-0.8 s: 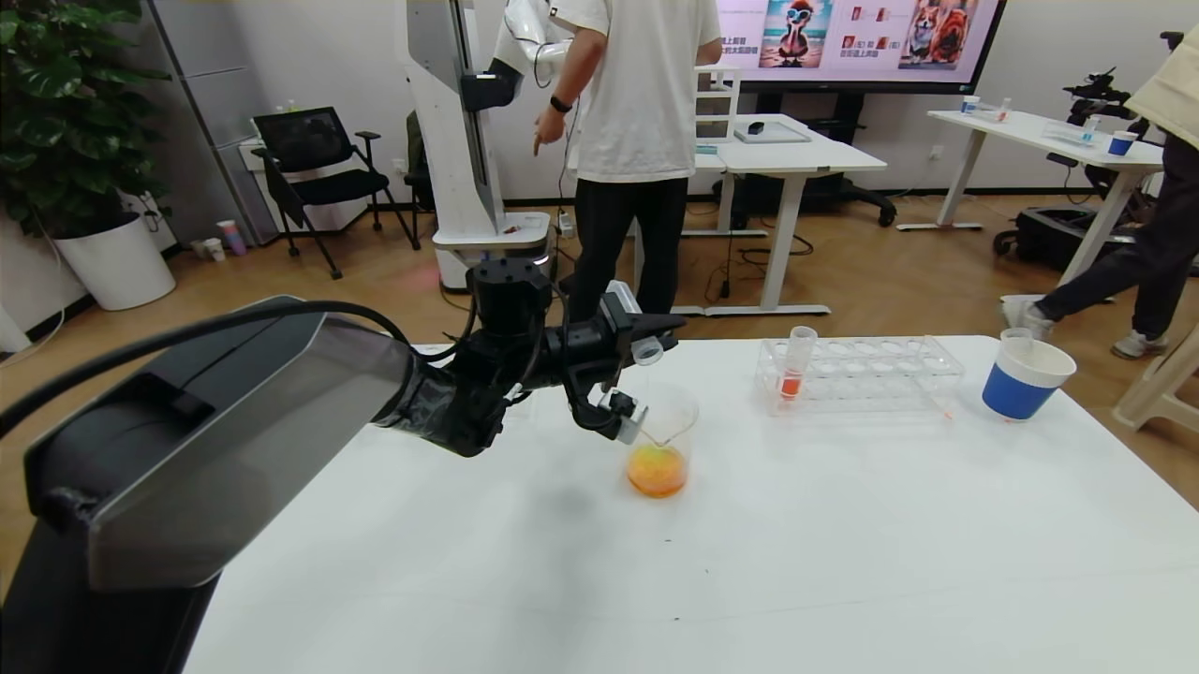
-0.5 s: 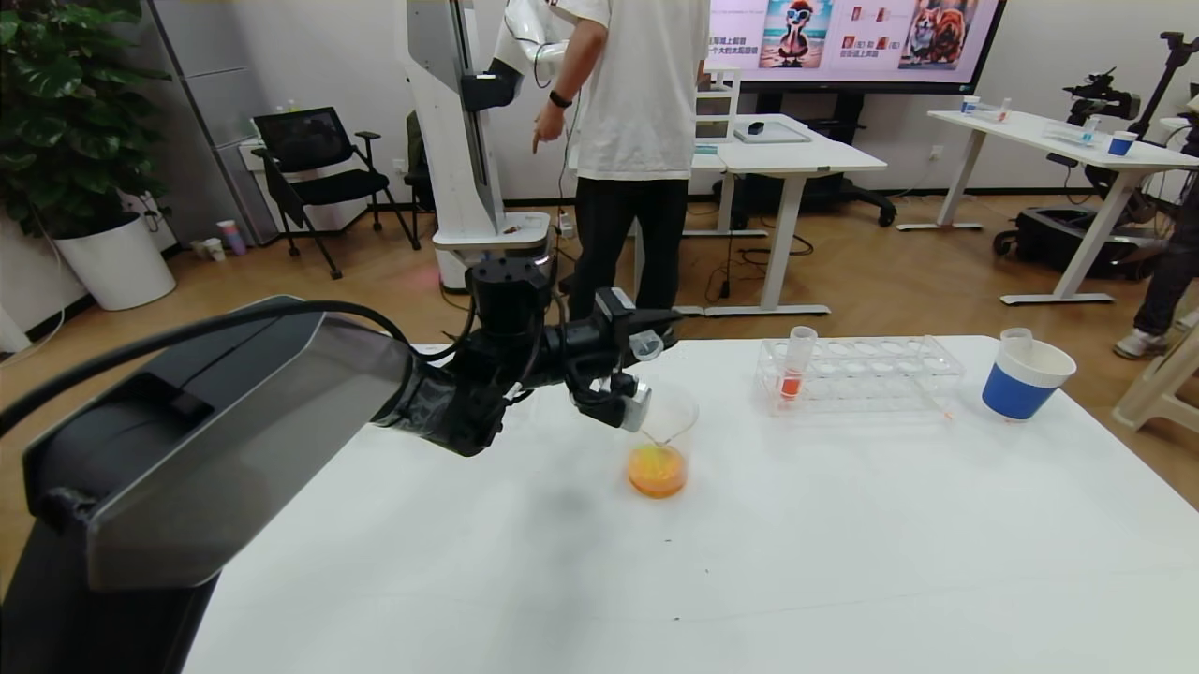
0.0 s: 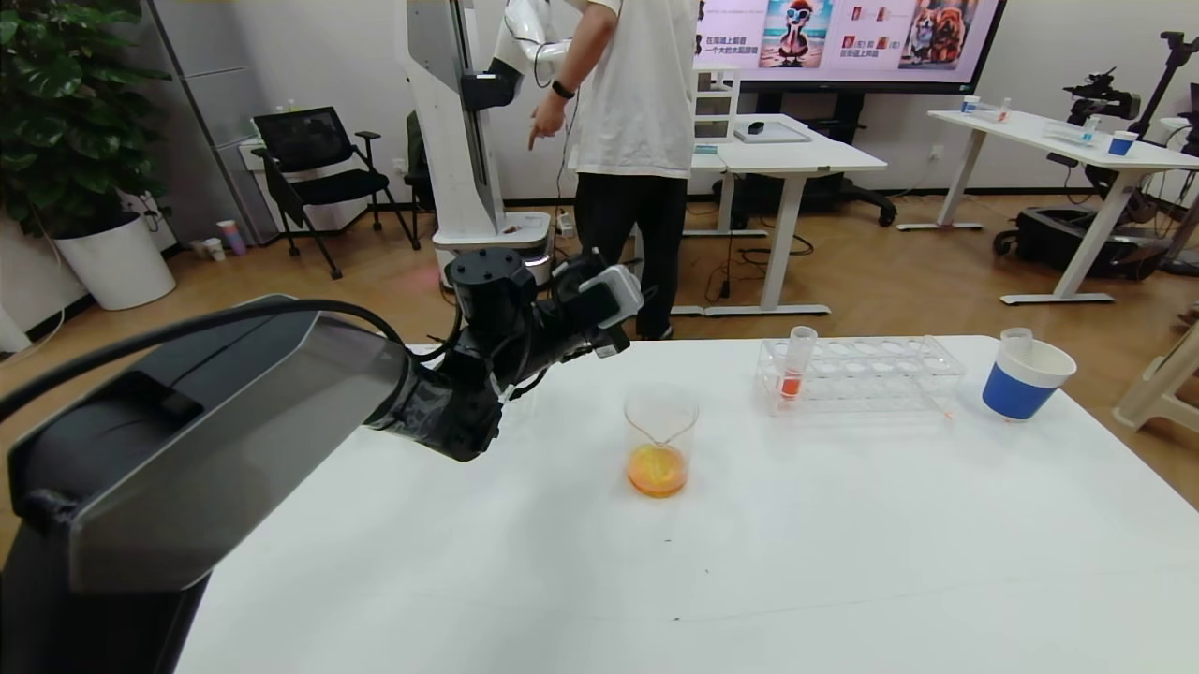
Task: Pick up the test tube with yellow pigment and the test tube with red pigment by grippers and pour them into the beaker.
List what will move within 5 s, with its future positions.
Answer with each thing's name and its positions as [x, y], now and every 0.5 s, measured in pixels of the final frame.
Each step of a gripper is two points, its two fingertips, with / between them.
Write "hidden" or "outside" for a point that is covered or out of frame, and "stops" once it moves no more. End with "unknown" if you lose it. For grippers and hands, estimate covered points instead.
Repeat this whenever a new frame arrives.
clear test tube: [598, 318] [568, 301] [496, 290] [365, 286] [221, 289] [238, 325] [260, 352] hidden hidden hidden [266, 378]
robot's left gripper: [647, 266]/[659, 288] [576, 255]/[600, 259] [527, 254]/[550, 253] [354, 236]/[377, 233] [225, 250]/[250, 248] [245, 288]/[267, 286] [258, 314]/[280, 312] [233, 321]/[307, 312] [256, 290]/[332, 283] [357, 239]/[434, 235] [349, 178]/[438, 177]

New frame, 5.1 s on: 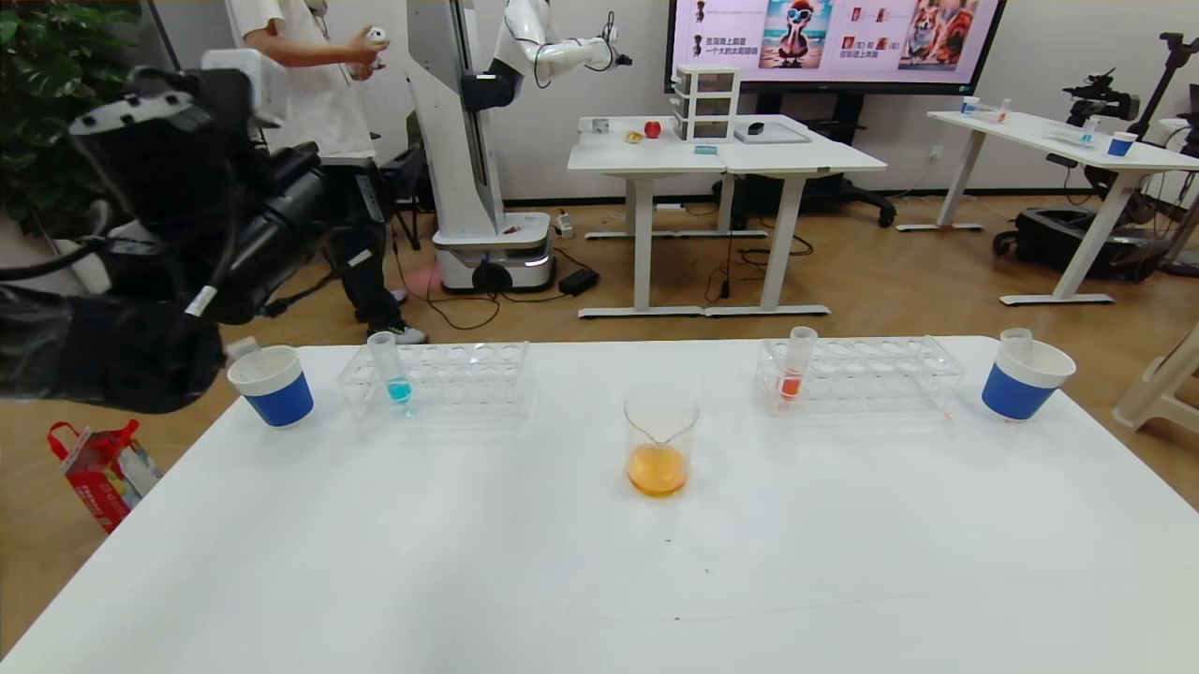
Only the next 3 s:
robot's left gripper: [324, 153]/[420, 153] [145, 109]/[287, 117] outside/[26, 259] outside outside outside outside

